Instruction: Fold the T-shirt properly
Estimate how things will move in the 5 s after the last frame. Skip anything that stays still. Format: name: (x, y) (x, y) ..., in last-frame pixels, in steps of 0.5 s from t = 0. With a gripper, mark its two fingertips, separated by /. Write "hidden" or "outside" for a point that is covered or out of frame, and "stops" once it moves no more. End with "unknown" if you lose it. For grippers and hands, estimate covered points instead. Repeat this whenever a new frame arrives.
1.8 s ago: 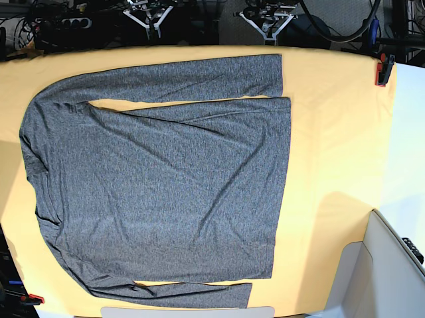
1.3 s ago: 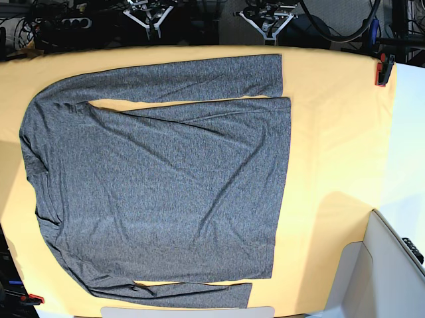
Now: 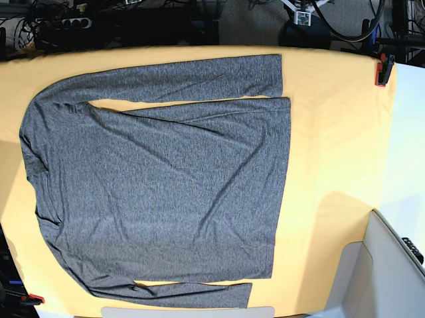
robot's left gripper: (295, 16)/(295, 16) (286, 21)/(285, 20) (281, 29)/(274, 25) (280, 53)/(269, 48) (287, 60)/(276, 56) (279, 62)/(268, 57) (279, 61)/(269, 56) (279, 61)/(269, 56) (279, 58)/(269, 54) (279, 54)/(268, 50) (279, 54)/(268, 49)
robot's right gripper: outside (116, 19)/(115, 19) (101, 49)/(100, 49) (51, 74)/(51, 73) (45, 70)/(42, 67) (57, 79)/(54, 76) (66, 79)/(65, 75) (66, 78)/(66, 73) (68, 63)/(70, 58) (55, 59)/(59, 54) (53, 62)/(55, 56)

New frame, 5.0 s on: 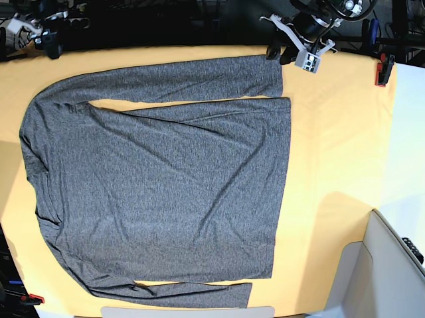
robot's left gripper: (279, 54)/(268, 49) (278, 53)/(268, 49) (279, 55)/(268, 50) (298, 74)/(288, 71) (306, 76)/(299, 79) (282, 68)/(274, 70) (266, 59)/(262, 59) (265, 59)/(264, 59) (260, 64)/(260, 64) (260, 64)/(260, 64) (260, 68)/(260, 68)
robot's right gripper: (53, 62)/(55, 56) (54, 83)/(57, 77) (65, 97)/(67, 90) (77, 97)/(77, 96) (78, 99)/(78, 98) (78, 99)/(78, 98) (83, 101)/(83, 100) (85, 95)/(85, 93) (81, 90)/(81, 88) (75, 80)/(75, 79) (68, 77)/(67, 76)

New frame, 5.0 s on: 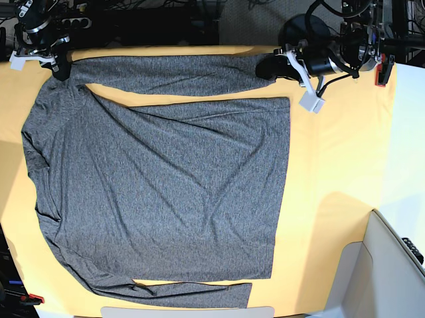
grey long-sleeved T-shirt: (157, 178) (157, 181) (157, 187) (158, 194) stops
robot's left gripper: (260, 68)/(260, 68) (262, 89)/(262, 89) (262, 106)/(262, 106) (272, 139)/(272, 138) (275, 146)/(275, 146) (286, 129)/(277, 128) (286, 123)/(277, 121) (291, 120)/(282, 118) (293, 118)/(284, 116) (303, 121)/(294, 120) (299, 110)/(291, 110)
robot's right gripper: (68, 77)/(67, 76) (65, 94)/(64, 93) (71, 124)/(71, 123) (78, 146)/(78, 145) (77, 151)/(77, 150) (76, 148)/(76, 145) (75, 142)/(72, 127) (45, 134)/(46, 116) (50, 143)/(55, 125) (51, 139)/(53, 129) (52, 136)/(53, 131)

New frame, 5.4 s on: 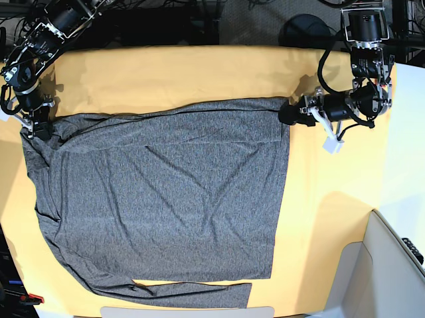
grey long-sleeved T-shirt: (158, 195) (157, 195) (157, 195) (157, 195) (161, 190) (167, 177) (167, 166) (165, 163) (165, 162) (165, 160) (163, 156)
robot's left gripper: (287, 113)/(280, 113) (272, 112)/(266, 112) (270, 109)/(269, 109) (270, 109)/(269, 109) (284, 102)/(283, 102) (293, 81)/(293, 81) (292, 69)/(292, 69) (292, 68)/(291, 68) (296, 65)/(295, 65) stops
robot's right gripper: (52, 135)/(53, 130) (52, 134)/(53, 129) (54, 129)/(55, 128) (56, 129)/(56, 128) (58, 119)/(58, 118) (57, 88)/(57, 87) (52, 78)/(52, 77) (50, 76)/(50, 75) (51, 74)/(51, 73) (51, 73)/(50, 72) (50, 69)/(50, 68)

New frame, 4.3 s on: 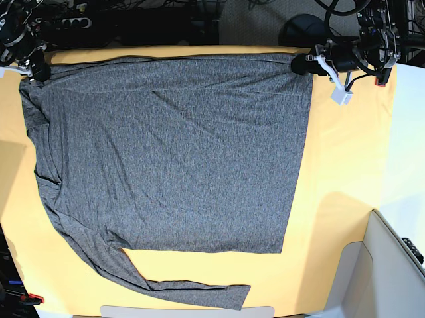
grey long-sleeved T-shirt: (165, 161) (164, 157) (163, 154) (161, 166) (162, 170) stops
robot's left gripper: (296, 65)/(295, 65) (295, 63)/(294, 63) (294, 64)/(293, 63) (294, 84)/(293, 84) (290, 100)/(289, 99) (290, 105)/(289, 105) (294, 110)/(285, 108) (299, 109)/(289, 107) (299, 102)/(289, 99) stops
robot's right gripper: (51, 73)/(51, 73) (51, 70)/(51, 69) (48, 61)/(47, 60) (38, 94)/(38, 94) (61, 116)/(61, 115) (60, 114)/(60, 113) (64, 125)/(57, 108) (67, 124)/(58, 104) (48, 109)/(40, 88) (41, 109)/(39, 87) (41, 119)/(37, 97)

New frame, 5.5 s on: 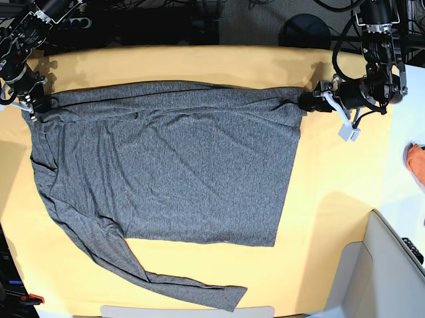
grey long-sleeved T-shirt: (162, 171) (162, 171) (162, 171) (165, 163) (167, 154) (167, 151) stops
robot's left gripper: (311, 101)/(302, 100) (297, 101)/(289, 101) (283, 100)/(282, 100) (299, 85)/(298, 85) (305, 74)/(304, 73) (305, 71)/(302, 71) (307, 73)/(299, 72) (321, 77)/(312, 75) (338, 88)/(329, 86) (335, 93)/(329, 92) (288, 112)/(288, 112)
robot's right gripper: (51, 109)/(51, 107) (51, 109)/(51, 107) (51, 109)/(51, 107) (47, 93)/(46, 91) (44, 84)/(44, 82) (45, 81)/(44, 80) (46, 90)/(42, 77) (38, 79)/(31, 66) (8, 92)/(0, 78) (52, 138)/(52, 138) (66, 146)/(65, 145)

